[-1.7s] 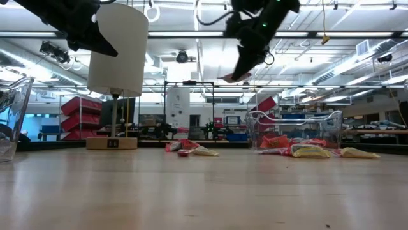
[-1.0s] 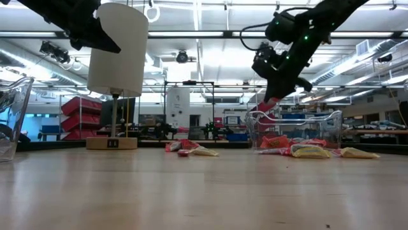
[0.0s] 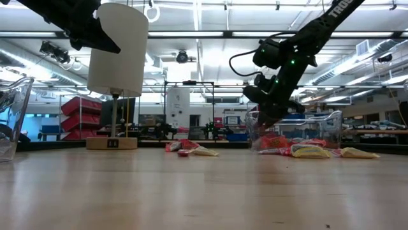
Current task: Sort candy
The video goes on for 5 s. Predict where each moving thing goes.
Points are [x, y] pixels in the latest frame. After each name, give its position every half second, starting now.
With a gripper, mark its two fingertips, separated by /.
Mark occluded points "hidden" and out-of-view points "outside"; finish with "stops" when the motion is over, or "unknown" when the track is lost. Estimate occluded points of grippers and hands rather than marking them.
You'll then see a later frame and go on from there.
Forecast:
robot's left gripper: [120, 52]/[120, 52] [120, 52]/[120, 52] [123, 49]/[123, 49] [124, 53]/[124, 53] [124, 53]/[124, 53] [124, 55]/[124, 55] [125, 57]/[125, 57] [129, 65]/[129, 65] [151, 77]/[151, 77] [184, 79]/[184, 79] [202, 105]/[202, 105]
robot's right gripper: [258, 126]/[264, 127] [249, 96]/[255, 99] [214, 62]/[218, 66] [190, 83]/[194, 84] [180, 114]/[184, 113] [180, 126]/[188, 127] [181, 126]/[190, 128] [182, 130]/[191, 134] [201, 81]/[206, 86] [242, 38]/[244, 45] [251, 38]/[252, 44]

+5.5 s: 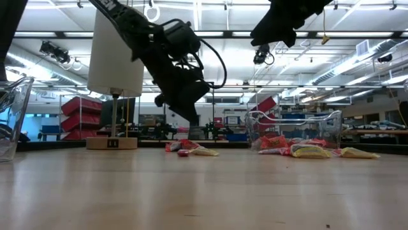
orange candy packet: [188, 145] [188, 145] [188, 145] [188, 145] [189, 146] [190, 144] [199, 141] [215, 129] [233, 101] [242, 84] [248, 76]
robot's left gripper: [196, 124]/[196, 124] [193, 130]/[196, 130] [192, 130]/[197, 129] [188, 143]/[194, 144] [186, 145]/[191, 146] [186, 147]/[190, 149] [193, 146]/[194, 146] [211, 135]/[211, 135] [232, 100]/[232, 101] [235, 91]/[235, 91] [241, 82]/[241, 82]
robot's right gripper: [251, 37]/[252, 44] [251, 36]/[252, 42] [251, 36]/[252, 43] [250, 35]/[251, 42] [247, 31]/[249, 38] [246, 29]/[247, 36] [246, 29]/[248, 36] [255, 44]/[259, 50] [262, 71]/[267, 78] [252, 64]/[257, 71] [253, 64]/[257, 71]

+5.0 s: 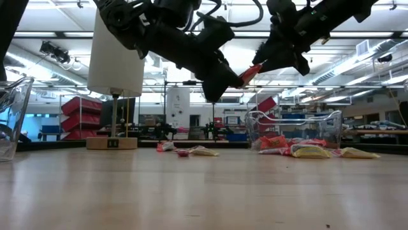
orange candy packet: [248, 76] [247, 76] [245, 74] [251, 75] [276, 93] [294, 113] [307, 126] [312, 134] [314, 140] stops
robot's left gripper: [241, 82]/[241, 82] [241, 82]/[241, 83] [234, 84]/[237, 87] [214, 92]/[220, 99] [216, 90]/[221, 98] [217, 90]/[222, 97] [217, 90]/[222, 97] [217, 90]/[222, 97] [216, 90]/[221, 97] [190, 73]/[193, 77] [164, 89]/[164, 93]
robot's right gripper: [253, 64]/[257, 71] [255, 68]/[255, 68] [253, 66]/[253, 66] [258, 61]/[258, 61] [281, 82]/[281, 82] [298, 103]/[298, 103] [311, 116]/[311, 116] [317, 119]/[319, 120] [315, 114]/[320, 114] [291, 80]/[295, 82] [283, 64]/[284, 68]

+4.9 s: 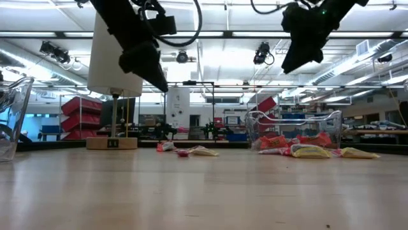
orange candy packet: [306, 149] [306, 149] [306, 149] [307, 149] [309, 148] [297, 134] [265, 101] [232, 68] [224, 64] stops
robot's left gripper: [166, 87]/[166, 91] [163, 89]/[163, 93] [163, 89]/[163, 93] [163, 89]/[163, 93] [164, 89]/[163, 93] [165, 88]/[165, 92] [194, 71]/[193, 71] [209, 58]/[204, 56] [218, 56]/[214, 53] [216, 56]/[215, 56] [212, 64]/[212, 64]
robot's right gripper: [283, 68]/[285, 72] [288, 76]/[286, 79] [321, 136]/[319, 135] [311, 147]/[309, 144] [311, 157]/[309, 154] [308, 148]/[308, 148] [256, 105]/[256, 105] [229, 72]/[228, 73] [219, 66]/[219, 67] [221, 67]/[220, 69] [244, 54]/[244, 59]

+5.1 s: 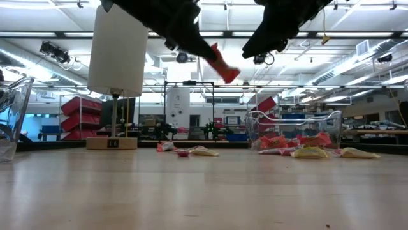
orange candy packet: [221, 63] [224, 31] [217, 20] [215, 16] [215, 13] [215, 10] [215, 9] [216, 3] [219, 0] [224, 0] [242, 23]
robot's left gripper: [215, 58]/[215, 58] [216, 21]/[216, 21] [208, 13]/[209, 12] [206, 15]/[206, 14] [206, 0]/outside [205, 6]/[205, 5] [206, 4]/[206, 3] outside outside [206, 4]/outside [205, 23]/[205, 14]
robot's right gripper: [244, 52]/[244, 56] [241, 44]/[242, 47] [228, 23]/[231, 27] [229, 22]/[229, 23] [231, 20]/[231, 20] [232, 14]/[233, 15] [226, 5]/[231, 13] outside outside outside [256, 16]/[256, 16]

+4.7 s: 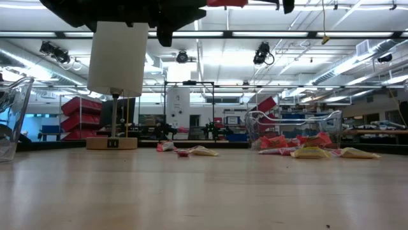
orange candy packet: [227, 1] [251, 39] [273, 78] [285, 115] [290, 132] [293, 139] stops
robot's left gripper: [206, 13]/[206, 3] [205, 23]/[205, 14] [204, 29]/[204, 21] [204, 29]/[204, 21] [203, 35]/[202, 28] [200, 46]/[202, 40] [183, 81]/[188, 78] [176, 106]/[181, 106] [169, 129]/[175, 130] [163, 144]/[169, 146] [165, 150]/[168, 151]
robot's right gripper: outside [267, 35]/[267, 35] [278, 73]/[278, 73] [288, 110]/[288, 110] [290, 124]/[291, 125] [298, 120]/[301, 121] [289, 71]/[292, 73] [279, 51]/[282, 55] [277, 53]/[279, 56] [274, 48]/[276, 52] [272, 48]/[274, 52]

